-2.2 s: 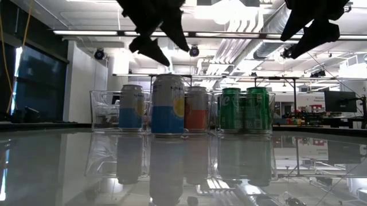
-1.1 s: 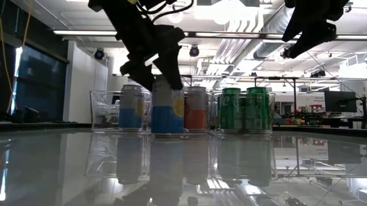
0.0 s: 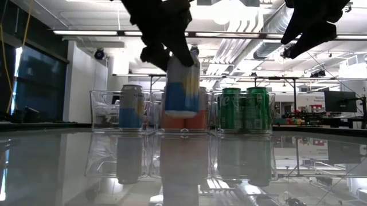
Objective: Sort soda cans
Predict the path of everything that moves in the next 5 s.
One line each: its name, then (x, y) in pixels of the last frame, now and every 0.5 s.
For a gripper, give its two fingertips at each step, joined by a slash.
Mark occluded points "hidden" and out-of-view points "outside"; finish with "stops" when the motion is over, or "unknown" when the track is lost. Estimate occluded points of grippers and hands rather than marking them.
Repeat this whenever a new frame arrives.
blue and white lemon soda can: (183, 85) (136, 47) (114, 65) (112, 85) (111, 98) (112, 102) (112, 106) stops
robot's left gripper: (181, 68)/(192, 57) (143, 32)/(145, 26) (117, 50)/(117, 45) (116, 71)/(111, 66) (112, 85)/(107, 81) (115, 85)/(110, 80) (115, 77)/(110, 69) (120, 82)/(115, 79) (116, 93)/(113, 90) (117, 87)/(109, 81) (119, 90)/(108, 83)
robot's right gripper: (282, 45)/(290, 57) (281, 44)/(289, 57) (279, 44)/(290, 57) (271, 48)/(289, 61) (265, 49)/(283, 62) (262, 49)/(282, 62) (261, 47)/(280, 62) (260, 46)/(280, 62) stops

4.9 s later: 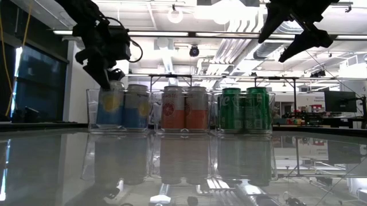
robot's left gripper: (119, 90)/(108, 84) (120, 82)/(112, 75) (95, 87)/(99, 85) (86, 101)/(88, 101) (96, 116)/(96, 116) (112, 114)/(112, 114) (132, 72)/(132, 72) outside outside outside outside
robot's right gripper: (259, 44)/(278, 61) (260, 44)/(279, 61) (261, 45)/(280, 62) (263, 48)/(282, 63) (263, 49)/(283, 63) (263, 49)/(283, 64) (247, 27)/(262, 47) outside outside outside (310, 4)/(310, 4)

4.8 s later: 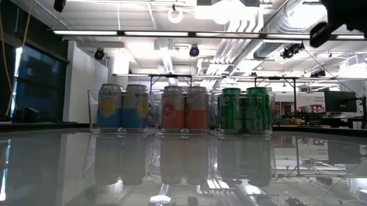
robot's left gripper: outside outside outside outside outside outside outside (83, 3)/(83, 3) (89, 38)/(89, 38) (87, 37)/(87, 37) (84, 34)/(84, 34)
robot's right gripper: outside (304, 11)/(304, 11) (292, 29)/(292, 29) (292, 30)/(292, 30) (292, 30)/(292, 30) (292, 30)/(291, 30) (291, 35)/(291, 35) (291, 39)/(291, 39) (291, 44)/(291, 44) (291, 51)/(291, 51) (291, 51)/(291, 51)

